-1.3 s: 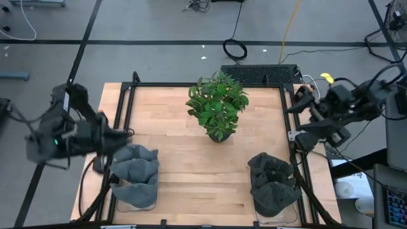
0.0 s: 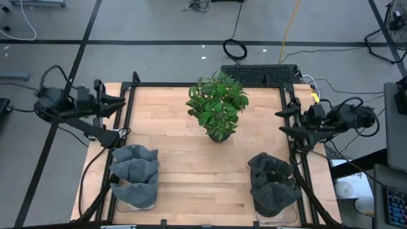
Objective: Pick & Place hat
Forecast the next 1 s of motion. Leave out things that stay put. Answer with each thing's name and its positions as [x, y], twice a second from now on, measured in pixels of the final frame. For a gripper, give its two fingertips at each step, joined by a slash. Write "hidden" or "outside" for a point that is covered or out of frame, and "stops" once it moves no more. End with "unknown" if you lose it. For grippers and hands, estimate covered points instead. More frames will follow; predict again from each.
robot's left gripper: [128, 100]/[128, 103] [137, 108]/[138, 111] [143, 115]/[143, 118]
robot's right gripper: [279, 126]/[275, 114] [276, 135]/[272, 124] [268, 139]/[264, 129]

